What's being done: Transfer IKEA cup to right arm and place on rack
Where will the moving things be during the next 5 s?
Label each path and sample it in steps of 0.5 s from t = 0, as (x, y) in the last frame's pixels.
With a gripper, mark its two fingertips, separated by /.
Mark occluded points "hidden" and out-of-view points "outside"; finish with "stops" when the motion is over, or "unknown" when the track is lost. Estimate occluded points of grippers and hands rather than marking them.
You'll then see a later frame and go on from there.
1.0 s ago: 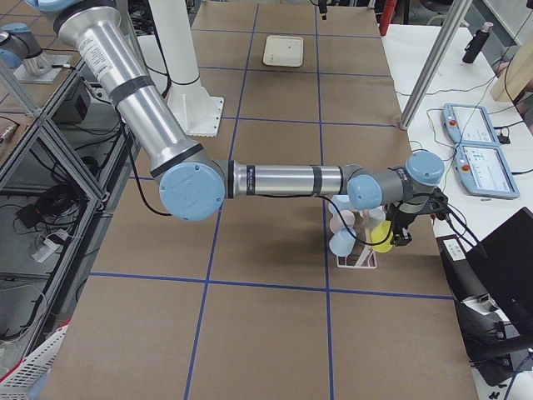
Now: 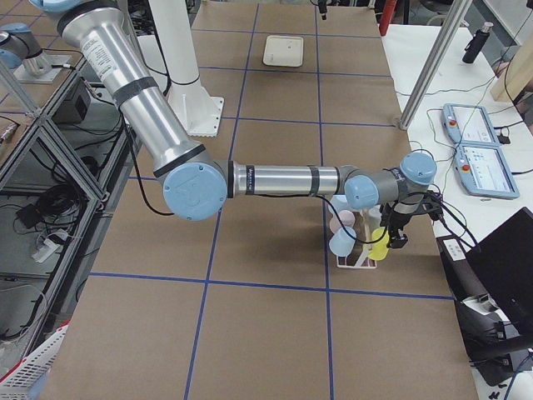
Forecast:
robot's left gripper: (325, 14)/(324, 20) (325, 14)/(324, 20) (326, 3)/(323, 11) outside outside stops
robot's right gripper: (383, 227)/(389, 245) (384, 221)/(392, 242) (380, 212)/(389, 237) (339, 213)/(345, 239) (321, 217)/(325, 244) (314, 228)/(315, 255) (312, 233)/(312, 260) (313, 233)/(313, 260) (314, 232)/(314, 259) (314, 230)/(315, 257) (316, 227)/(317, 254)

